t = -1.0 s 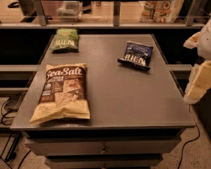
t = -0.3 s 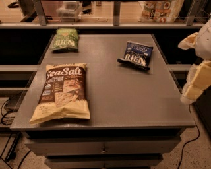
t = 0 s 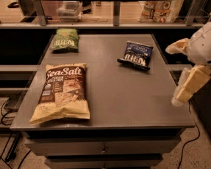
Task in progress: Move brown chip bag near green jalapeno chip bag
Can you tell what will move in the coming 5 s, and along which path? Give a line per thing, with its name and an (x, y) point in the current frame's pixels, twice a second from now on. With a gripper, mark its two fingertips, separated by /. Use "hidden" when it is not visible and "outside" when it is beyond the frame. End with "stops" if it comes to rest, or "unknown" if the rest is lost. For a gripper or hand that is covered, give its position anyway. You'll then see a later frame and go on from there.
brown chip bag: (63, 93) (63, 93) (63, 93) (63, 93) (63, 93) (63, 93) (63, 93) (63, 93) (63, 93) (60, 89) (58, 85)
robot gripper: (175, 104)/(167, 50) (159, 106)/(149, 54) (156, 106)/(145, 53) (136, 109)/(132, 59) (116, 114)/(119, 66) (100, 117)/(105, 74) (97, 117)/(103, 75) (90, 118)/(95, 74) (83, 119)/(89, 74) (77, 117)/(85, 79) (74, 108)/(81, 83)

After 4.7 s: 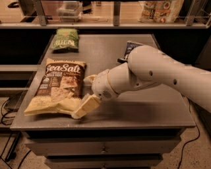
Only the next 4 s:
brown chip bag: (59, 88) (57, 83) (56, 79) (57, 74) (60, 65) (63, 59) (65, 56) (66, 59) (66, 61)
green jalapeno chip bag: (66, 40) (66, 40) (66, 40) (66, 40) (65, 38) (64, 35) stops
robot gripper: (75, 116)/(84, 80) (74, 104)/(79, 84) (74, 91)/(75, 87) (75, 84)/(75, 81) (78, 72)/(79, 69) (82, 63)/(83, 60) (85, 58)/(86, 56) (83, 66)/(93, 50) (81, 74)/(100, 44)

